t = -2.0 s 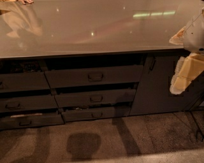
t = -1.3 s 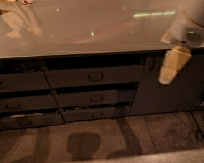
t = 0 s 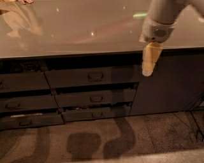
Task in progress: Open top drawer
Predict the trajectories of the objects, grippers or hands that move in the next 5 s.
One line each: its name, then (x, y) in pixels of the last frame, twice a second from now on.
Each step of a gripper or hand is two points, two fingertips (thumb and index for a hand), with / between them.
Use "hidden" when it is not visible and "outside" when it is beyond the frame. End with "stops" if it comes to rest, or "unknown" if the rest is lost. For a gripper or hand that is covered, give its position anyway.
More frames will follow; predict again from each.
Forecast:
robot gripper: (140, 40)/(146, 75) (135, 40)/(144, 75) (130, 40)/(142, 74) (128, 41)/(141, 76) (129, 44)/(142, 82) (130, 46)/(144, 85) (129, 46)/(145, 85) (128, 44)/(146, 84) (129, 46)/(146, 83) (133, 50)/(148, 83) (139, 56)/(151, 84)

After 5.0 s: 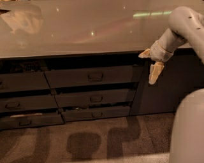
robot gripper: (139, 56)/(151, 84) (141, 58)/(152, 84) (137, 54)/(149, 82) (131, 49)/(144, 79) (128, 45)/(142, 77) (128, 51)/(142, 83) (128, 53)/(142, 85) (132, 55)/(144, 83) (131, 58)/(143, 85) (134, 57)/(145, 82) (135, 57)/(146, 81)
human hand: outside outside outside outside (20, 1)/(15, 2) (18, 1)/(12, 3) (17, 1)/(11, 3) (16, 2)/(11, 3) (10, 3)/(4, 5) (13, 2)/(8, 3) (16, 1)/(11, 3)

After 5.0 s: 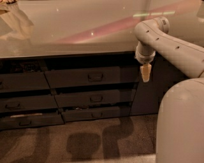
robot gripper: (135, 57)/(146, 81) (130, 59)/(143, 86) (126, 62)/(142, 91) (126, 62)/(142, 91) (128, 59)/(142, 88) (130, 56)/(143, 86) (131, 57)/(143, 85) (134, 57)/(146, 84) (136, 59)/(147, 86) (138, 63)/(148, 90) (134, 65)/(144, 91)
human hand: (16, 1)/(11, 3) (16, 2)/(11, 3) (17, 1)/(11, 3) (17, 2)/(11, 4) (16, 3)/(10, 5) (16, 3)/(9, 5) outside outside outside (16, 5)/(12, 7) (16, 5)/(12, 6)

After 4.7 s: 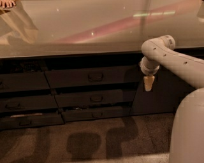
robot gripper: (139, 64)/(148, 91) (132, 66)/(142, 92) (125, 67)/(137, 93) (125, 67)/(137, 92) (125, 65)/(138, 90) (126, 63)/(139, 89) (126, 64)/(139, 89) (128, 64)/(140, 89) (131, 64)/(141, 90) (131, 64)/(140, 89) (131, 64)/(137, 84)

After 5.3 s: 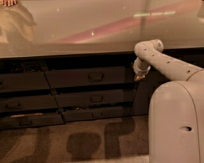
dark gray drawer: (94, 76) (94, 76) (94, 76) (94, 77) (94, 78) (94, 78) (94, 79) (94, 79) stops
robot gripper: (131, 65)/(135, 80) (131, 65)/(134, 78) (131, 65)/(134, 78) (131, 65)/(134, 77) (131, 65)/(134, 76) (131, 66)/(134, 77) (132, 67)/(134, 77) (131, 67)/(134, 78) (132, 68)/(134, 78) stops

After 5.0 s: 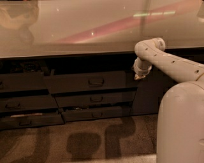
dark gray drawer: (94, 80) (94, 81) (94, 81) (94, 82) (94, 82) (94, 83) (94, 83) (94, 84) (94, 84) (94, 85) (93, 86)
robot gripper: (132, 68)/(135, 79) (132, 69)/(135, 80) (133, 70)/(135, 81) (133, 71)/(136, 82) (134, 72)/(136, 83) (134, 72)/(136, 83) (134, 73)/(136, 84) (134, 74)/(137, 85) (134, 74)/(137, 85) (134, 75)/(138, 87) (134, 77)/(138, 89)

